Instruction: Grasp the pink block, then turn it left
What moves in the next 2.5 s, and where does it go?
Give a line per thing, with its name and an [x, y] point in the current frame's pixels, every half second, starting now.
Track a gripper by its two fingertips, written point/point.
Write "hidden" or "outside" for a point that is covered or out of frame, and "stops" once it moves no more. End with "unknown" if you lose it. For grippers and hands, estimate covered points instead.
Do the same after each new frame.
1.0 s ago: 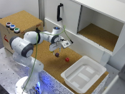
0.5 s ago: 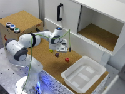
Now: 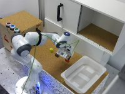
gripper: [68, 56]/[62, 53] [71, 57]/[66, 54] [71, 58]/[65, 55] [71, 58]/[66, 56] [70, 57]/[68, 56] [67, 54]/[65, 54]

